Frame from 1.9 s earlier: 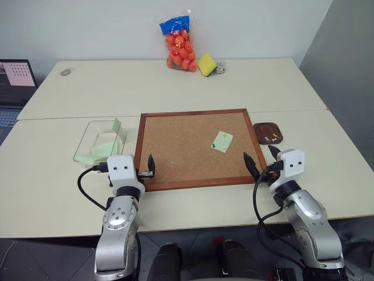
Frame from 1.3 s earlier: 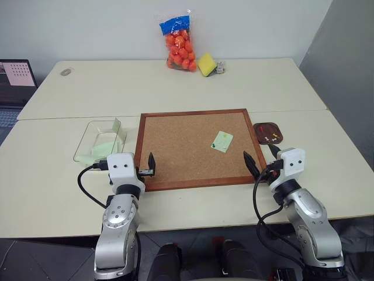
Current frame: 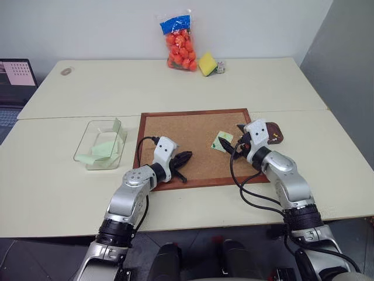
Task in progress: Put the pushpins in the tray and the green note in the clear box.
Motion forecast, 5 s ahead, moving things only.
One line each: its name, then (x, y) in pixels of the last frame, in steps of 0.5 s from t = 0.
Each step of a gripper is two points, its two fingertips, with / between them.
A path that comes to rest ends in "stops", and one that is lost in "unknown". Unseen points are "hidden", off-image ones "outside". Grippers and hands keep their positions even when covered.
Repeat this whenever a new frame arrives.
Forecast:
right gripper: (218, 136)/(236, 125) (219, 137)/(234, 127) (221, 136)/(232, 130) (222, 136)/(230, 131) (221, 136)/(225, 134) (223, 135)/(225, 134) (233, 128)/(235, 127) (243, 122)/(245, 120) (266, 120)/(268, 119) (265, 129)/(267, 128) (261, 133)/(272, 128)

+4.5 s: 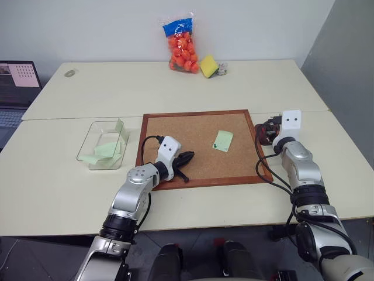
right gripper: (265, 129)/(267, 128) (261, 133)/(272, 128) (240, 127)/(259, 118) (217, 152)/(233, 139) (216, 153)/(224, 144) (223, 148)/(224, 146) (220, 140)/(221, 139) (245, 127)/(246, 125) (263, 122)/(265, 120) (266, 126)/(270, 123) (239, 134)/(251, 125)

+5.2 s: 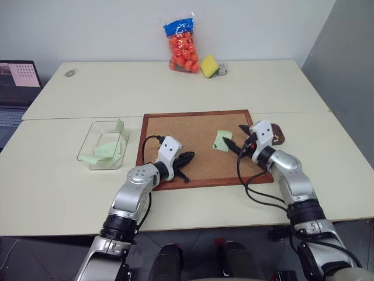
green paper note: (223, 140) (223, 140) (223, 140) (222, 140) (221, 138) hidden hidden (221, 142) hidden hidden (213, 144)
left gripper: (193, 152)/(195, 154) (193, 152)/(195, 154) (193, 152)/(195, 154) (193, 152)/(195, 154) (194, 152)/(195, 154) (195, 150)/(197, 153) (200, 137)/(204, 151) (205, 133)/(210, 152) (209, 138)/(213, 154) (210, 145)/(212, 149) (211, 146)/(211, 148)
right gripper: (222, 137)/(238, 125) (206, 149)/(218, 137) (206, 147)/(214, 140) (210, 142)/(211, 140) (208, 136)/(209, 135) (210, 134)/(211, 133) (211, 136)/(212, 134) (209, 138)/(211, 136) (203, 141)/(205, 139) stops

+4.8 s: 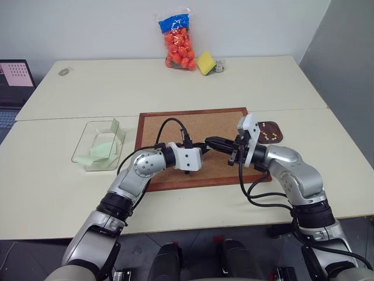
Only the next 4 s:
green paper note: (214, 145) (212, 143) (212, 143) (220, 141) (225, 142) (224, 144) (222, 143) (190, 119) (144, 97)
left gripper: (210, 146)/(211, 148) (211, 145)/(212, 148) (212, 144)/(212, 147) (219, 142)/(220, 144) (222, 142)/(223, 145) (221, 144)/(222, 147) (220, 143)/(221, 146) (188, 120)/(189, 122) (144, 101)/(146, 101)
right gripper: (205, 140)/(206, 139) (207, 139)/(208, 136) (211, 132)/(212, 129) (233, 122)/(235, 120) (260, 120)/(262, 118) (261, 124)/(263, 122) (258, 128)/(271, 119) (235, 130)/(254, 113) (219, 130)/(237, 111)

